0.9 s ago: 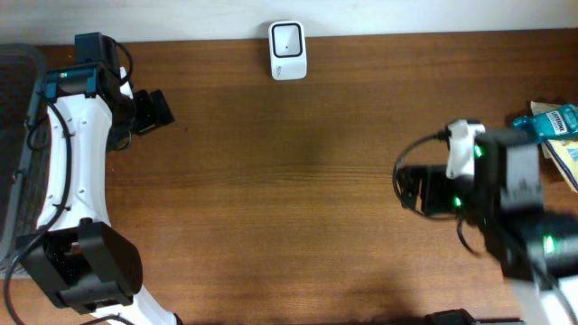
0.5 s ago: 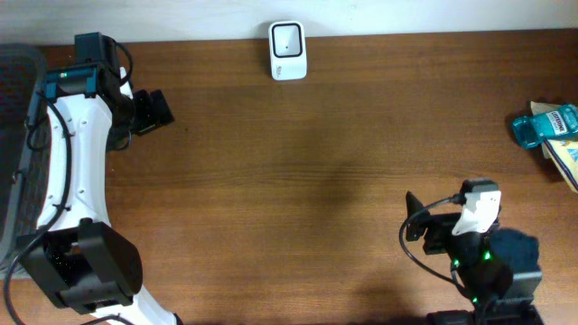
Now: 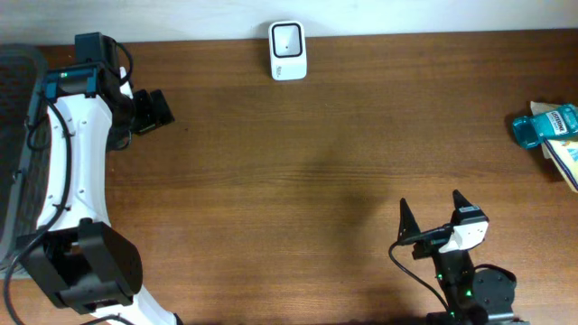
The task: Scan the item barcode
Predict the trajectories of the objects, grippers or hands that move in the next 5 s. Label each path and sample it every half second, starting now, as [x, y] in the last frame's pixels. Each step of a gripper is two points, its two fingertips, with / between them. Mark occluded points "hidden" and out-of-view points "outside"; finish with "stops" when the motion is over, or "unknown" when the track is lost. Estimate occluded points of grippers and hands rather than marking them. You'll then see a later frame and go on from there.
robot's left gripper: [124, 140]/[167, 120] [124, 140]/[167, 120] [124, 140]/[167, 120] [124, 140]/[167, 120] [130, 125]/[175, 109] [164, 147]/[214, 152] [155, 203]/[206, 209] [147, 197]/[199, 200] [151, 205]/[201, 206] [146, 207]/[195, 205] [145, 207]/[194, 205]

